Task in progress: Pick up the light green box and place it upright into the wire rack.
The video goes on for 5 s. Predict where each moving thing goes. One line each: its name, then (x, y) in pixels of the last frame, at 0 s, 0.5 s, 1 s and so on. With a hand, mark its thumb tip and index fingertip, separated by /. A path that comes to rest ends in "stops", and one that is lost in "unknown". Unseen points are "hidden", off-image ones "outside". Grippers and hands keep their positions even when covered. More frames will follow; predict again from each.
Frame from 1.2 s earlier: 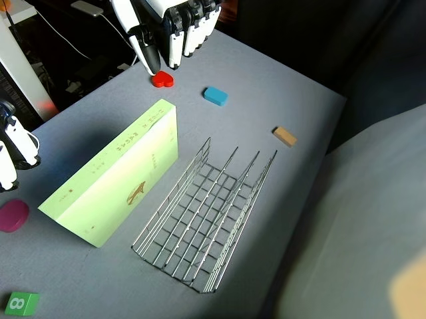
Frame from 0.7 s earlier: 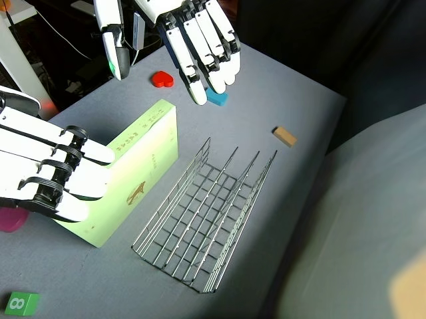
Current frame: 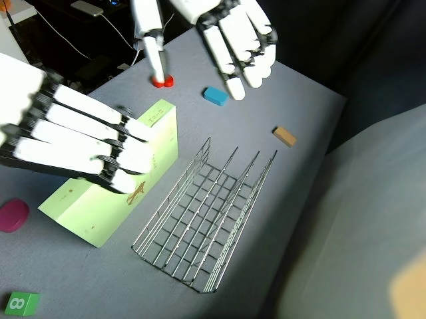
light green box: (118, 173) (118, 173) (118, 173) (117, 173) (116, 172) (115, 170) (113, 165) (124, 161) (155, 160) (176, 165) (182, 178)
left robot hand: (130, 112)/(154, 135) (128, 115)/(165, 131) (127, 117)/(175, 128) (123, 124)/(172, 131) (118, 133)/(159, 140) (113, 133)/(155, 139) (109, 121)/(162, 125) (120, 115)/(179, 115) (154, 120)/(212, 112) (177, 132)/(230, 122) (181, 149)/(229, 148)
right robot hand: (162, 82)/(239, 99) (176, 80)/(249, 95) (191, 78)/(260, 92) (198, 77)/(265, 89) (198, 76)/(267, 87) (200, 74)/(268, 86) (201, 73)/(270, 84) (202, 70)/(270, 82) (202, 67)/(268, 80) (201, 66)/(266, 79) (194, 68)/(261, 81)

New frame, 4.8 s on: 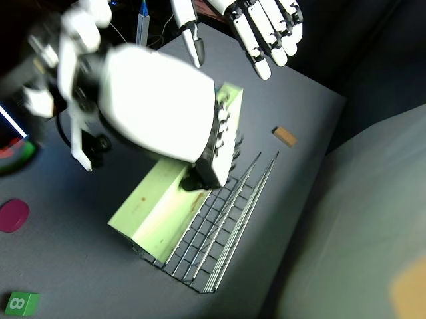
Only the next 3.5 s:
light green box: (180, 173) (184, 184) (185, 185) (187, 186) stops
left robot hand: (180, 146)/(230, 142) (183, 154)/(228, 157) (181, 153)/(230, 157) (179, 152)/(232, 157) (176, 152)/(234, 157) (143, 144)/(215, 151) (70, 141)/(143, 152) (43, 133)/(106, 142)
right robot hand: (199, 66)/(266, 79) (187, 69)/(254, 84) (185, 70)/(251, 86) (183, 70)/(249, 87) (181, 71)/(247, 88) (164, 81)/(231, 102) (154, 85)/(215, 105) (163, 82)/(198, 86)

